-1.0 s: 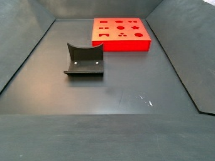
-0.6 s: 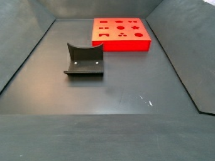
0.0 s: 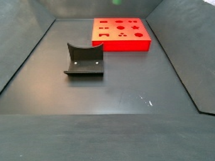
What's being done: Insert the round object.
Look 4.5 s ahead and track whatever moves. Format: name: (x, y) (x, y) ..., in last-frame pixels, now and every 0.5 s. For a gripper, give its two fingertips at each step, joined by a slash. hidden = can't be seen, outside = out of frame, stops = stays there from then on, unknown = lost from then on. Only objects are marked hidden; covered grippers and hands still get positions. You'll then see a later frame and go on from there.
green cylindrical peg: (117, 1) (124, 3) (120, 7) (122, 10) (123, 14) (123, 16) (121, 19) (121, 22) (121, 26) (122, 27)
robot gripper: outside outside (115, 3)/(125, 4) (117, 6)/(127, 7) (118, 10)/(129, 11) (118, 12)/(128, 13) (116, 16)/(126, 16) (116, 19)/(126, 20) (116, 23)/(126, 24) (117, 24)/(127, 25)

